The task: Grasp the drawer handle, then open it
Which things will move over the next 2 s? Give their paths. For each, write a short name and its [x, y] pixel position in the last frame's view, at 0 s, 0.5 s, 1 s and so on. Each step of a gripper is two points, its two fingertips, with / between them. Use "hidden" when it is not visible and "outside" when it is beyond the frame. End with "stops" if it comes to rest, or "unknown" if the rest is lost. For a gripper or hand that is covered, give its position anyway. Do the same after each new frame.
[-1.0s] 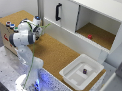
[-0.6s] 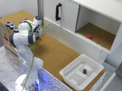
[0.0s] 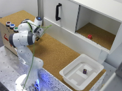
wooden drawer with black handle: [25, 33] [28, 35] [33, 38] [35, 39] [35, 39]
gripper: [36, 35]/[35, 34] [40, 38]/[39, 37] [45, 41]/[43, 39] [49, 43]/[46, 41] [51, 40]/[46, 37]

